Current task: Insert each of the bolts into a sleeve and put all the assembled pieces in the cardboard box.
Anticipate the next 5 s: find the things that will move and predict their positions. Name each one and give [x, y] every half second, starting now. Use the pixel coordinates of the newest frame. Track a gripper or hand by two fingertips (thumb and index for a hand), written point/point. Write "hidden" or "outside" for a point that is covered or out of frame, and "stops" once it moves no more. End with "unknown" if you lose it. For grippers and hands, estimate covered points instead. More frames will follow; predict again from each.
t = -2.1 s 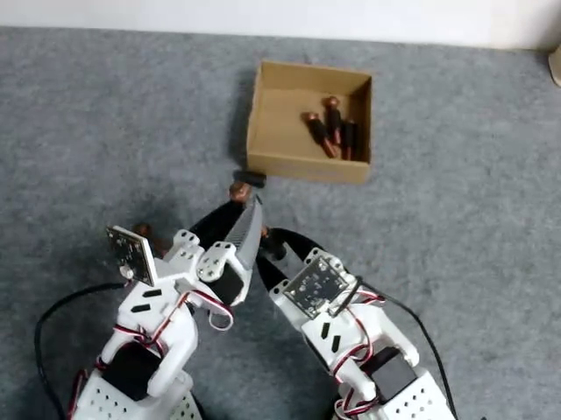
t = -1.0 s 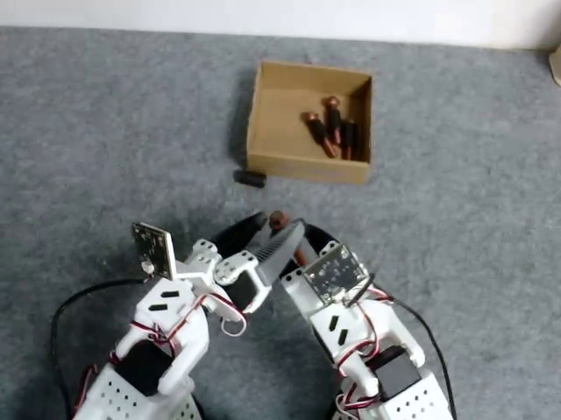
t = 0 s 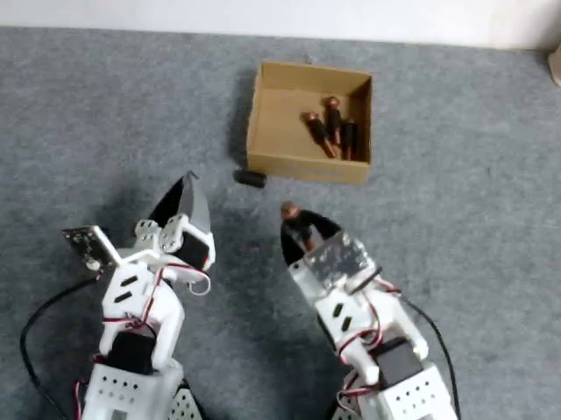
copper bolt: [300, 228] [316, 110] hidden hidden hidden hidden [328, 131] stops
black sleeve: [299, 228] [315, 109] hidden hidden hidden hidden [327, 128] stops
left gripper: [187, 176]/[192, 172] [175, 191]/[181, 191] [168, 199]/[174, 198] [168, 199]/[174, 198] [165, 198]/[171, 197] [160, 198]/[166, 197] [157, 198]/[163, 197] [146, 195]/[152, 194] [136, 193]/[142, 192] stops
right gripper: [283, 225]/[301, 213] [302, 111]/[318, 101] [314, 123]/[331, 116] [313, 126]/[344, 116] [277, 116]/[320, 100] [217, 97]/[270, 72] [184, 151]/[236, 117] [209, 241]/[249, 202] [233, 254]/[265, 219] [235, 213]/[259, 179] [239, 204]/[260, 171]

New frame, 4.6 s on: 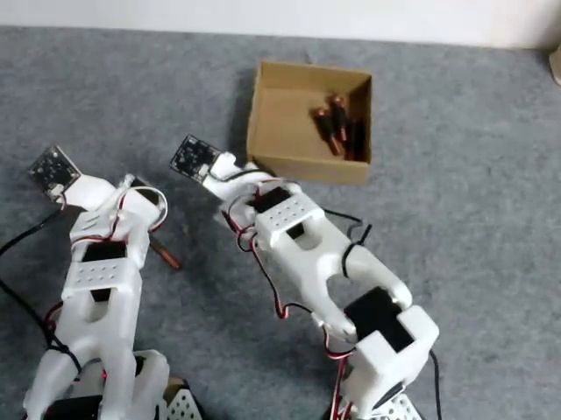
black sleeve: hidden hidden hidden [250, 178] [250, 178] [250, 178] [250, 178] [249, 183] [246, 205] [245, 226] [254, 247]
left gripper: [134, 193]/[140, 192] [134, 193]/[140, 192] [134, 193]/[140, 192] [153, 186]/[162, 186] [157, 224]/[165, 225] [155, 235]/[163, 235] [154, 246]/[160, 246] [153, 255]/[159, 255] stops
right gripper: [236, 205]/[258, 170] [239, 204]/[261, 171] [243, 204]/[264, 172] [255, 219]/[302, 170] [320, 240]/[374, 213] [327, 259]/[378, 233] [333, 278]/[382, 254] [338, 293]/[386, 270] stops
human hand: outside outside outside outside outside outside outside [234, 196]/[258, 181] [234, 214]/[258, 191] [233, 228]/[258, 199] outside

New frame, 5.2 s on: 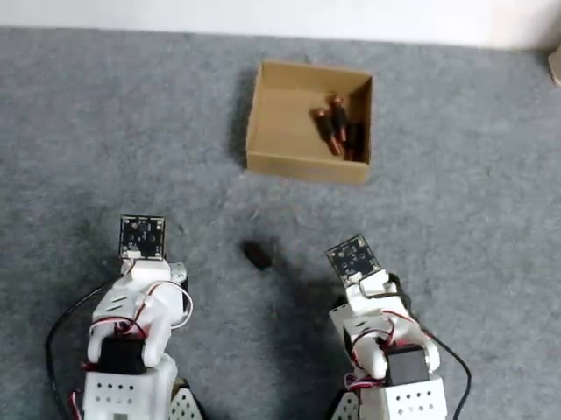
left gripper: [153, 255]/[159, 255] [141, 253]/[149, 251] [129, 251]/[139, 248] [117, 249]/[129, 245] [110, 251]/[134, 239] [97, 257]/[125, 241] [97, 257]/[125, 241] [116, 254]/[145, 238] [136, 251]/[165, 234] [148, 263]/[172, 239] [155, 246]/[179, 230]
right gripper: [340, 295]/[390, 274] [337, 286]/[389, 259] [334, 278]/[388, 245] [331, 270]/[387, 230] [261, 263]/[307, 223] [250, 268]/[282, 236] [248, 263]/[271, 242] [254, 259]/[274, 243] [260, 255]/[276, 243] stops

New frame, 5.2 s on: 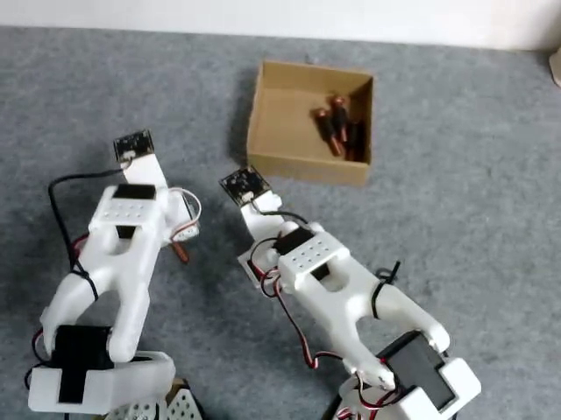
copper bolt: [170, 237] [164, 240] [160, 241] [158, 230] [145, 174] [174, 181] [209, 201] [215, 205] [214, 205] [216, 213] [224, 226]
black sleeve: hidden hidden hidden hidden [261, 231] [258, 242] [244, 251] [240, 252] [240, 253] [241, 253] [245, 255]
left gripper: [158, 240]/[181, 227] [152, 241]/[173, 229] [150, 242]/[166, 232] [152, 230]/[161, 224] [138, 174]/[150, 170] [167, 177]/[182, 170] [200, 193]/[217, 187] [206, 198]/[223, 192] [204, 200]/[221, 193] [206, 207]/[223, 200] [213, 218]/[230, 212]
right gripper: [260, 256]/[276, 245] [260, 256]/[276, 245] [260, 256]/[276, 245] [258, 253]/[274, 241] [248, 234]/[262, 221] [241, 239]/[255, 225] [226, 253]/[242, 233] [222, 257]/[238, 235] [222, 257]/[238, 236] [223, 257]/[239, 235] [227, 259]/[242, 237]

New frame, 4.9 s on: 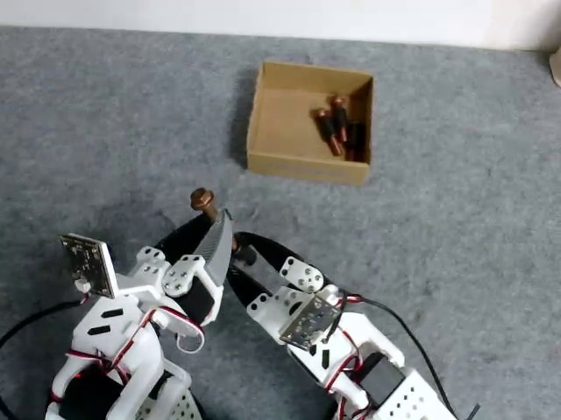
copper bolt: [219, 223] [243, 237] [260, 241] [267, 253] [269, 251] [277, 244] [285, 236] [292, 168] hidden hidden hidden
black sleeve: [243, 253] [252, 262] [265, 254] [266, 252] [268, 251] [276, 244] [284, 236] [291, 168] hidden hidden hidden
left gripper: [209, 215]/[226, 209] [232, 228]/[247, 225] [247, 228]/[268, 226] [245, 220]/[286, 227] [237, 215]/[276, 218] [216, 208]/[241, 208] [194, 201]/[207, 198] [189, 208]/[198, 205] [185, 210]/[193, 211] stops
right gripper: [224, 257]/[239, 234] [238, 264]/[254, 246] [254, 255]/[268, 235] [255, 255]/[270, 235] [256, 253]/[271, 234] [262, 243]/[279, 225] [267, 233]/[286, 217] [274, 168]/[294, 154] [305, 133]/[323, 124] [309, 138]/[326, 130] [306, 144]/[330, 133]
human hand: outside outside outside outside outside outside outside outside [361, 417]/[378, 393] [351, 417]/[371, 390] [338, 409]/[369, 387]

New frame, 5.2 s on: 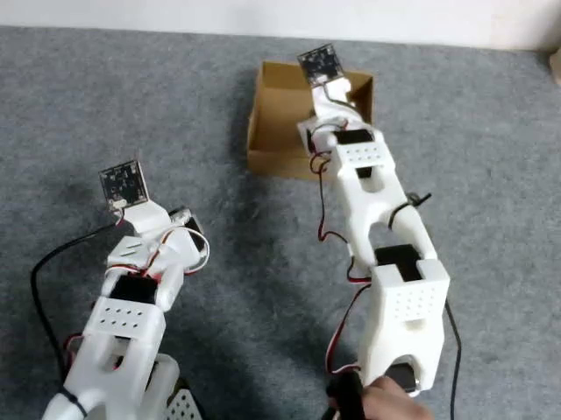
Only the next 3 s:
left gripper: [184, 210]/[191, 211] [184, 210]/[191, 211] [177, 236]/[184, 236] [171, 261]/[177, 262] [165, 276]/[171, 276] stops
right gripper: [306, 145]/[333, 132] [312, 129]/[343, 115] [323, 170]/[361, 160] [334, 212]/[380, 204] [347, 261]/[388, 256] [358, 289]/[380, 286] [360, 291]/[376, 290]

